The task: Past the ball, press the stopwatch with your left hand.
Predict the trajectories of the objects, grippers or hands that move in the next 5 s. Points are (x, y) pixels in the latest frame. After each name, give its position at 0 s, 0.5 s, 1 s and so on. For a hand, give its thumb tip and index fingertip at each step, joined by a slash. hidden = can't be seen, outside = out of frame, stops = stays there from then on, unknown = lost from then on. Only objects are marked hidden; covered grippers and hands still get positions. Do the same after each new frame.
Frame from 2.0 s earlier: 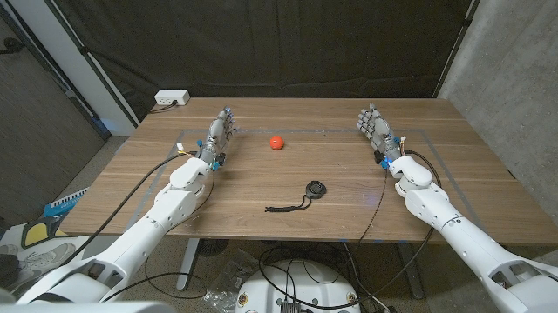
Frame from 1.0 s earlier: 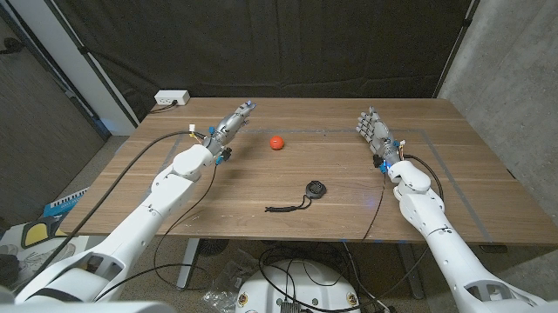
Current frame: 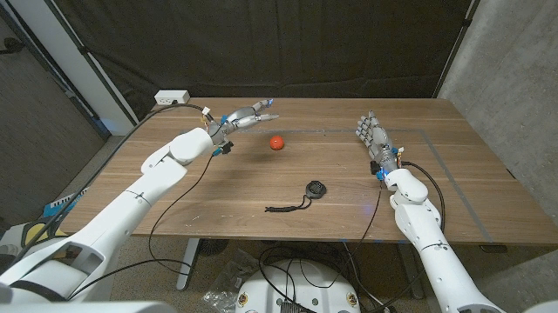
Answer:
left hand: (278, 116)/(271, 100) (287, 124)/(284, 105) (293, 136)/(296, 115) (295, 149)/(301, 125) (297, 159)/(303, 133) (300, 165)/(305, 142) (303, 171)/(309, 150) (306, 180)/(311, 158) (308, 186)/(313, 163) (309, 189)/(315, 166) (310, 193)/(317, 169)
right hand: (371, 110)/(362, 116) (369, 111)/(361, 116) (367, 111)/(359, 117) (367, 113)/(360, 118) (367, 114)/(360, 119) (369, 115)/(362, 120) (372, 118)/(366, 121) (376, 119)/(368, 123) (379, 121)/(371, 125) (383, 124)/(373, 127) (386, 126)/(376, 129)

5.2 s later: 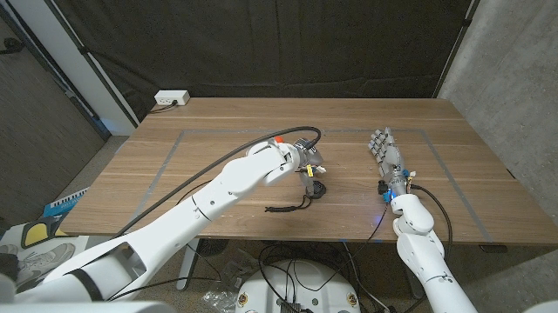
left hand: (310, 195)/(317, 170) (312, 197)/(319, 173) (312, 198)/(320, 175) (310, 199)/(320, 176) (309, 200)/(319, 177) (308, 200)/(320, 178) (309, 199)/(322, 179) (310, 198)/(325, 181) (312, 198)/(328, 183) stops
right hand: (387, 127)/(378, 130) (391, 130)/(380, 133) (394, 133)/(383, 135) (396, 135)/(385, 137) (398, 137)/(386, 139) (398, 136)/(385, 138) (400, 135)/(387, 137) (401, 135)/(388, 137) (402, 136)/(389, 138) stops

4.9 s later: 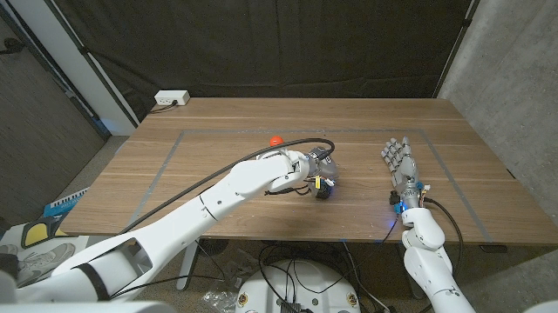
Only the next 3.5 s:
left hand: (314, 196)/(332, 184) (310, 196)/(330, 185) (307, 196)/(327, 186) (303, 197)/(324, 187) (304, 196)/(326, 183) (304, 192)/(330, 169) (311, 179)/(327, 150) (312, 158)/(315, 125)
right hand: (405, 136)/(392, 139) (407, 137)/(394, 140) (408, 138)/(395, 140) (410, 139)/(397, 141) (409, 137)/(397, 139) (404, 133)/(392, 136) (399, 123)/(388, 127) (391, 115)/(381, 120)

